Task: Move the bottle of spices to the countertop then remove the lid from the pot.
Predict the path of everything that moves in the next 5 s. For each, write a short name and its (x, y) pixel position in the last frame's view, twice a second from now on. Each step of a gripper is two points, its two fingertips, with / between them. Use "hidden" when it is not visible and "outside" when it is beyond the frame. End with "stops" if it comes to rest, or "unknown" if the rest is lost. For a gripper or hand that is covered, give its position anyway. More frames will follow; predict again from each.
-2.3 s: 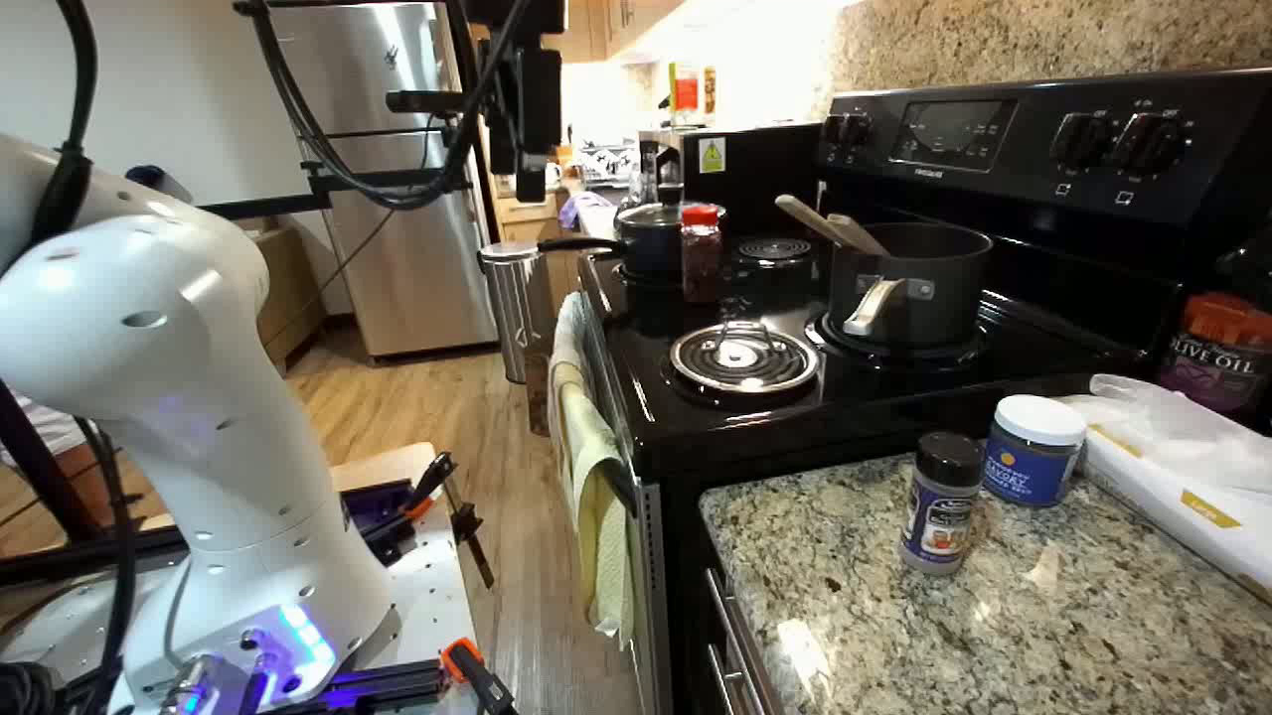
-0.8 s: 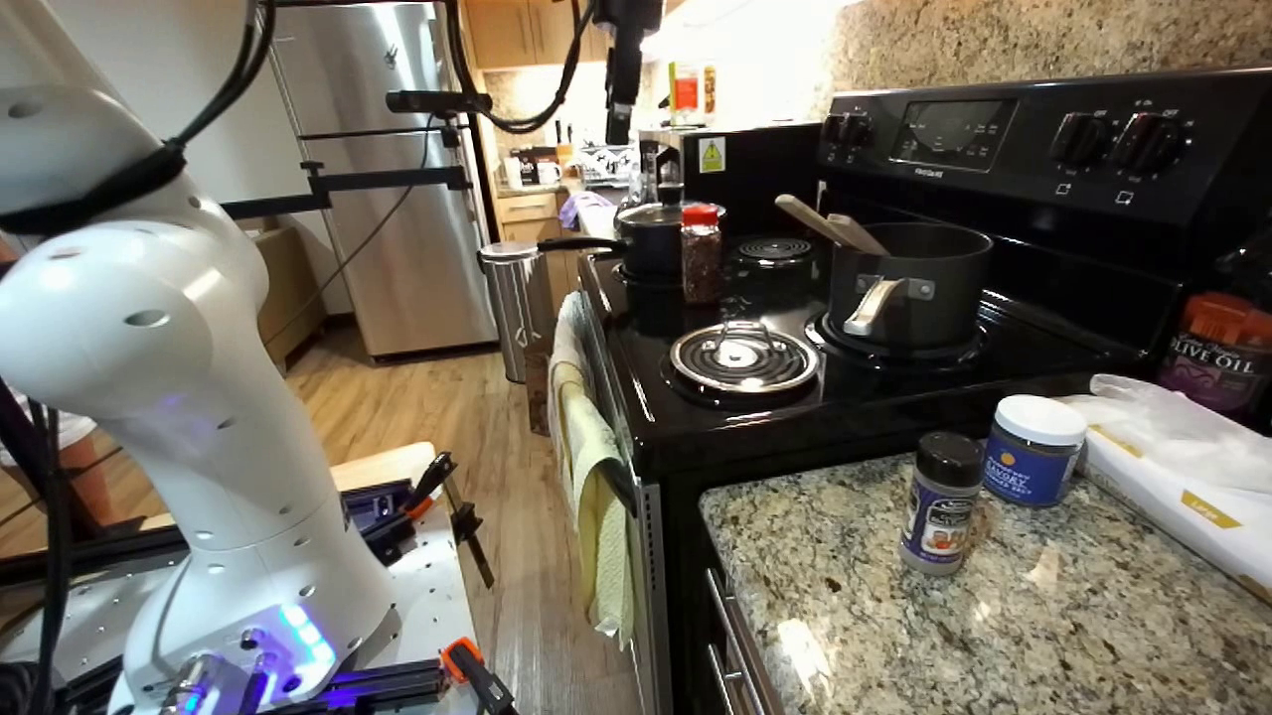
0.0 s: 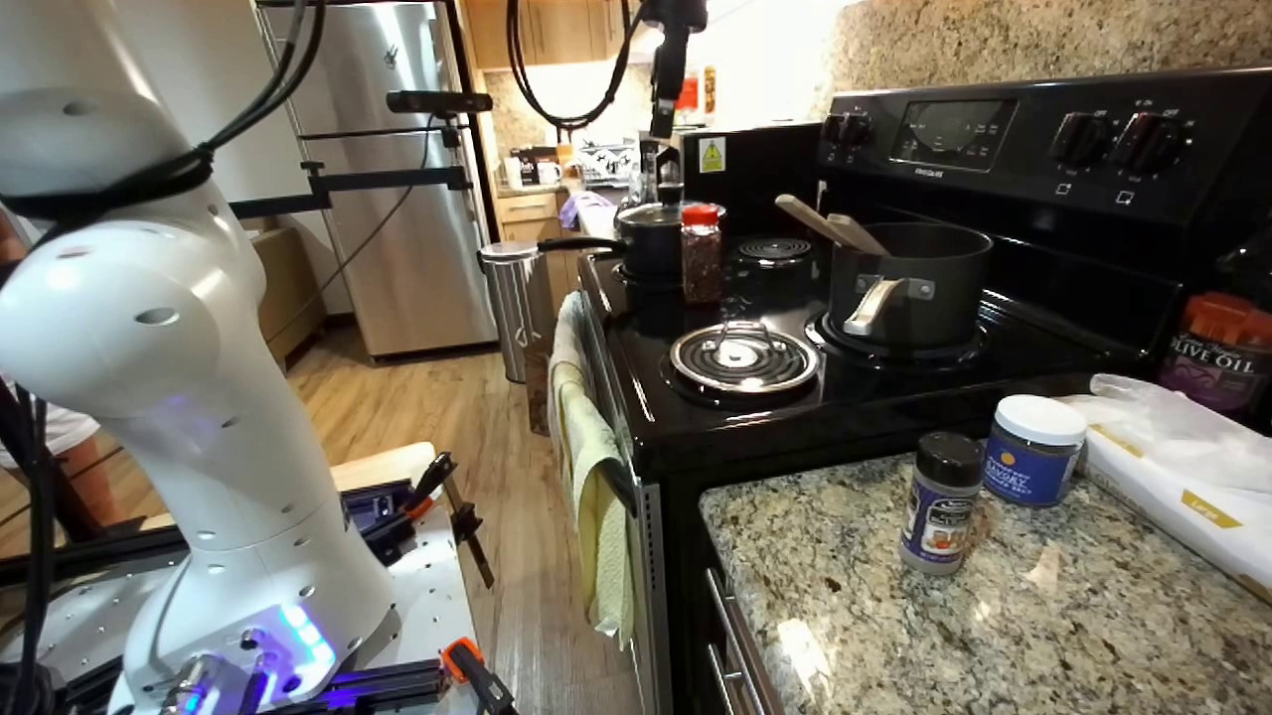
spice bottle with red cap: (700, 254) (700, 254) (700, 254) (700, 254) (700, 254) (700, 254) (700, 254) (702, 245) (704, 230) (705, 192) (728, 203)
gripper: (661, 138)/(658, 138) (675, 156)/(663, 151) (683, 184)/(666, 176) (698, 204)/(683, 195) (710, 213)/(701, 203) (703, 215)/(696, 206) (700, 218)/(692, 213) (699, 222)/(693, 218) (700, 193)/(694, 190) (696, 139)/(692, 138) (713, 150)/(718, 146)

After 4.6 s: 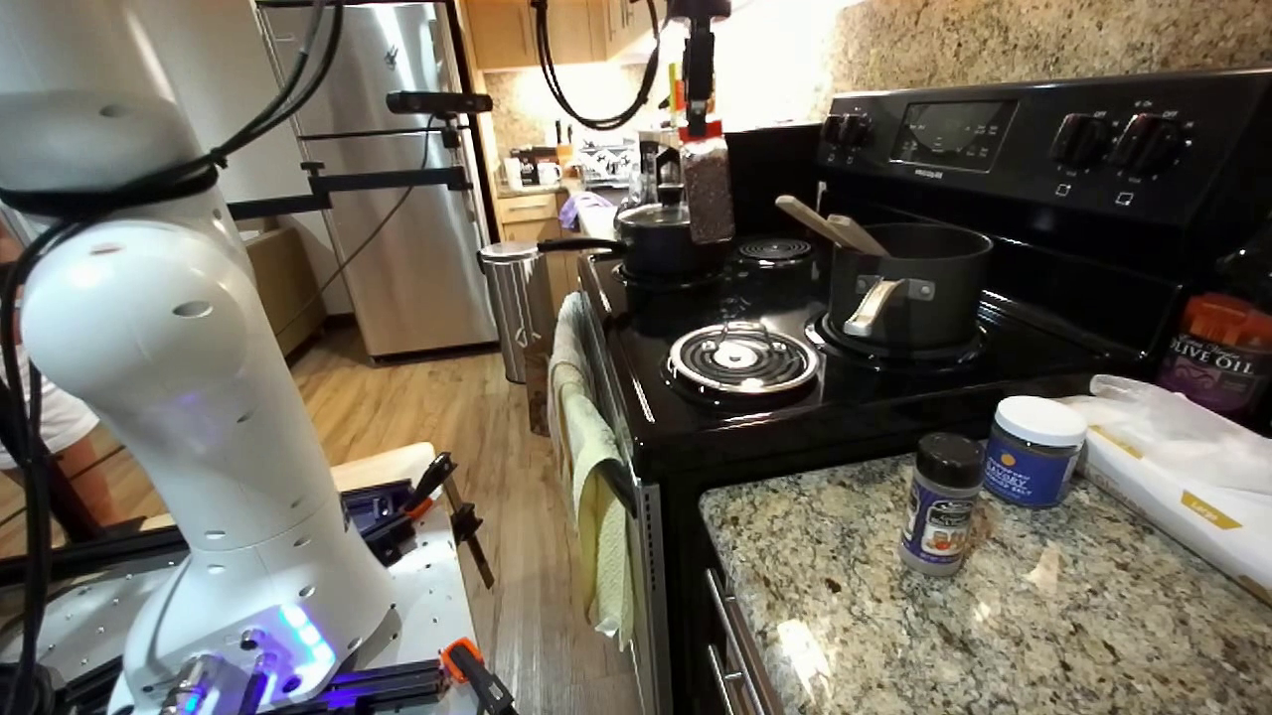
spice bottle with red cap: (706, 185) (731, 209) (731, 246) (756, 255) (782, 290) (804, 362) (813, 419) (829, 455) (846, 471) (855, 478) (859, 481)
gripper: (696, 136)/(694, 135) (718, 160)/(724, 154) (714, 198)/(722, 188) (727, 197)/(733, 192) (766, 215)/(768, 214) (803, 301)/(790, 289) (824, 362)/(796, 342) (836, 407)/(808, 383) (866, 428)/(833, 399) (874, 420)/(832, 377) (904, 303)/(867, 268)

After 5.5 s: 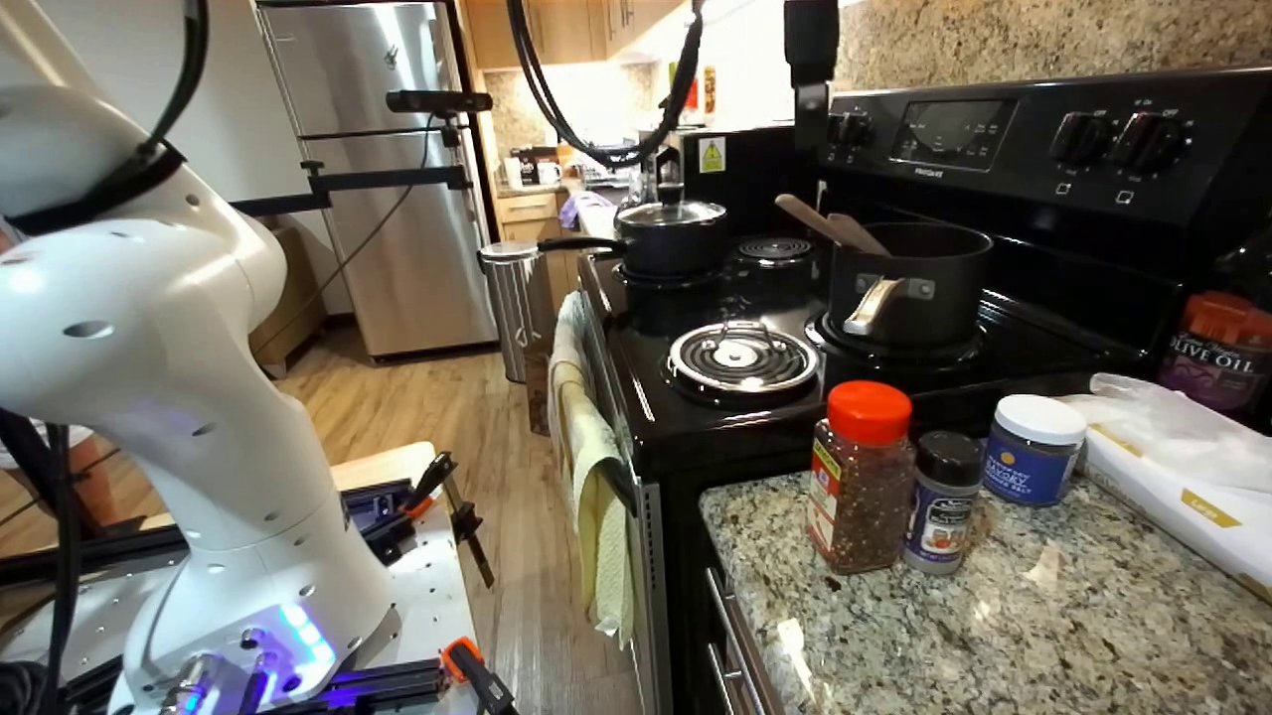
gripper: (811, 146)/(810, 139) (726, 84)/(726, 89) (716, 91)/(711, 99) (723, 86)/(716, 94) (745, 89)/(717, 97) (727, 119)/(687, 126) (718, 140)/(670, 144) (723, 151)/(672, 154) (721, 148)/(673, 151) (697, 177)/(651, 176) (688, 192)/(643, 190)

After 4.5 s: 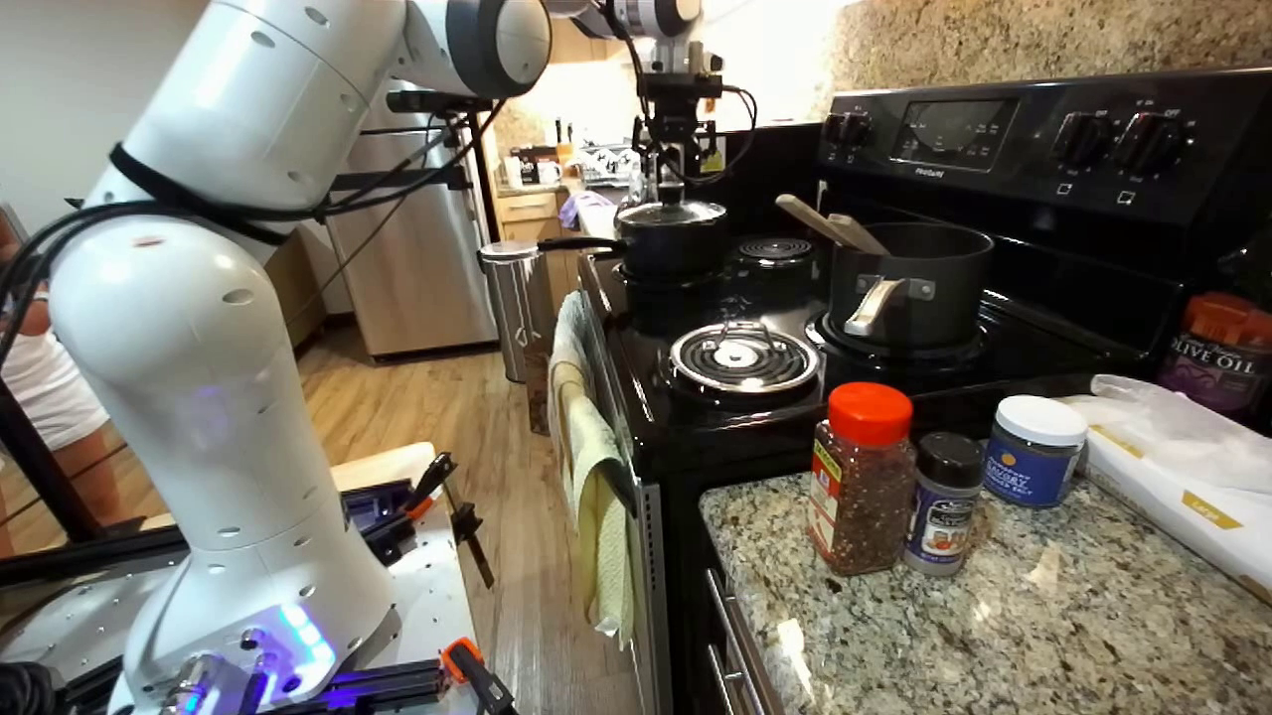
glass pot lid with black knob: (670, 210) (670, 210) (668, 210) (668, 210) (670, 202) (670, 178) (694, 151) (743, 143) (765, 145) (787, 146) (806, 162)
gripper: (696, 179)/(650, 178) (687, 193)/(643, 191) (680, 201)/(653, 200) (679, 201)/(653, 200) (680, 191)/(653, 190) (679, 161)/(651, 161) (701, 131)/(672, 133) (761, 107)/(729, 111) (773, 119)/(741, 122) (790, 123)/(757, 127) (822, 136)/(788, 137)

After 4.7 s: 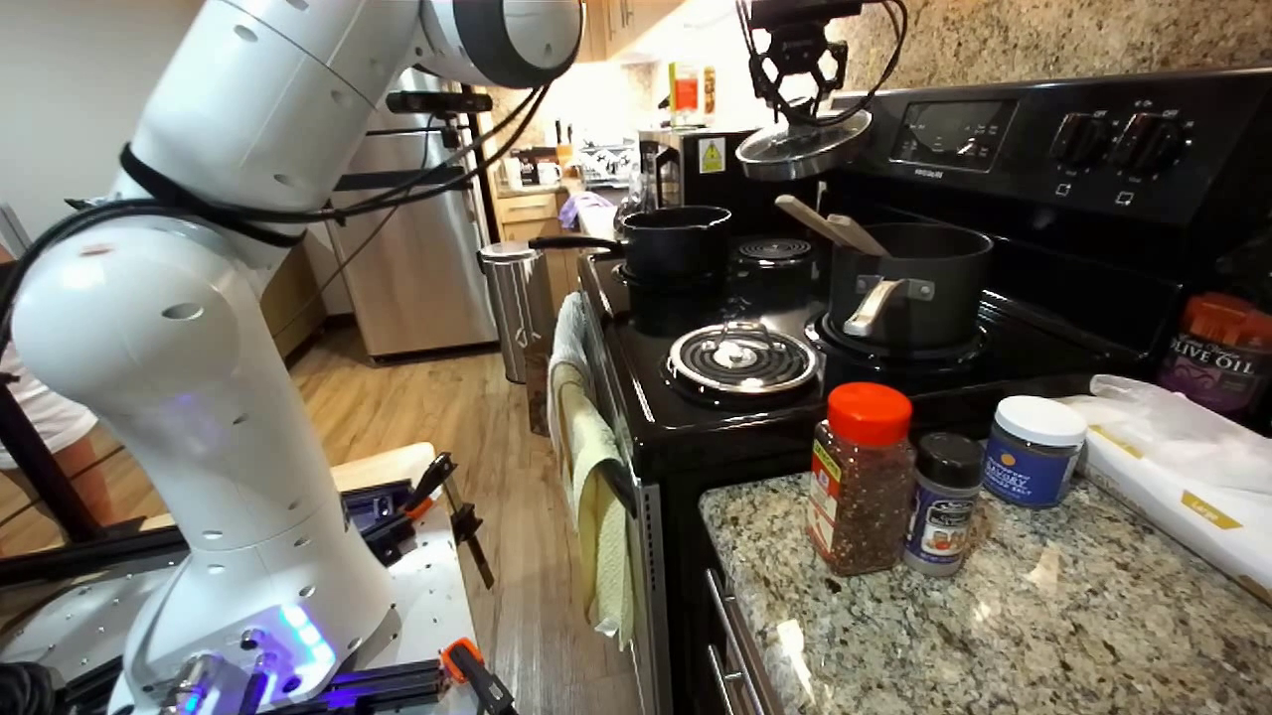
glass pot lid with black knob: (803, 145) (809, 177) (814, 206) (802, 219) (775, 250) (749, 282) (723, 288) stops
gripper: (813, 119)/(779, 123) (822, 160)/(789, 157) (822, 192)/(789, 189) (815, 204)/(782, 201) (797, 243)/(765, 237) (760, 269)/(730, 260) (732, 274)/(703, 264) (719, 277)/(690, 267) (727, 277)/(697, 271) (747, 260)/(704, 251) (788, 199)/(736, 192)

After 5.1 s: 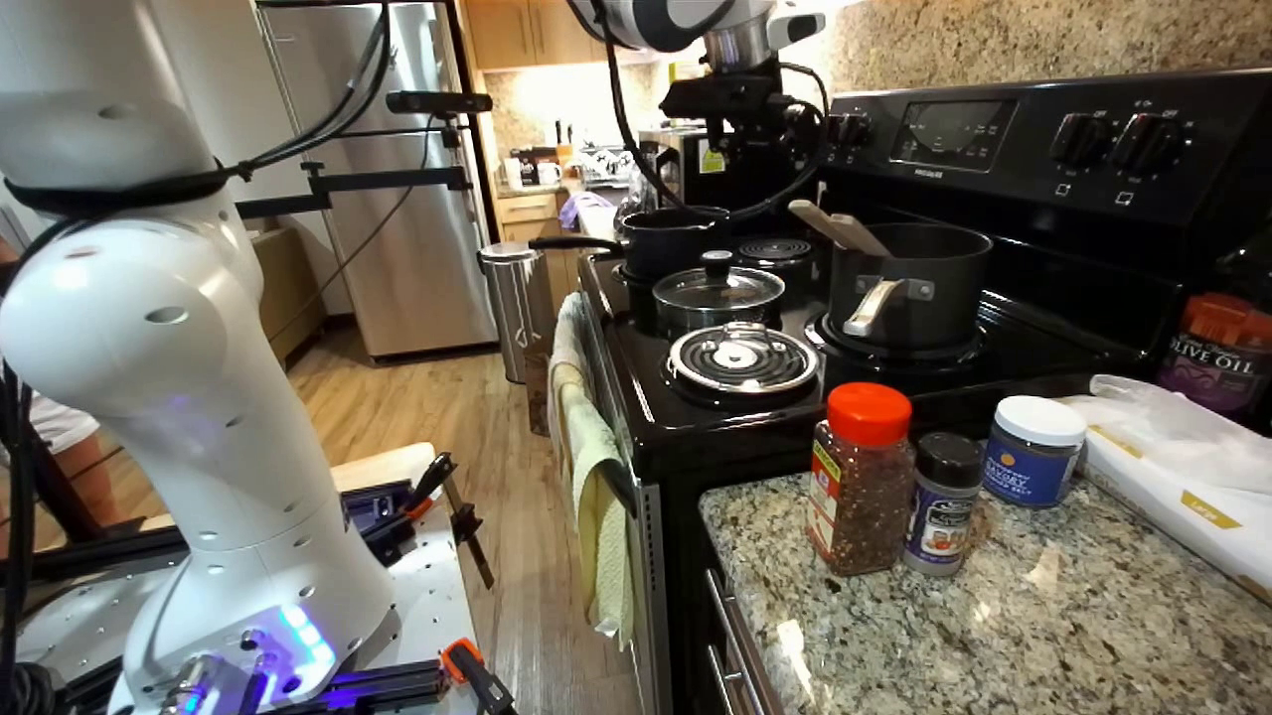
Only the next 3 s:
gripper: (795, 183)/(741, 177) (811, 149)/(750, 146) (825, 108)/(762, 112) (827, 135)/(767, 143) (755, 176)/(703, 180) (726, 223)/(681, 219) (706, 252)/(667, 240)

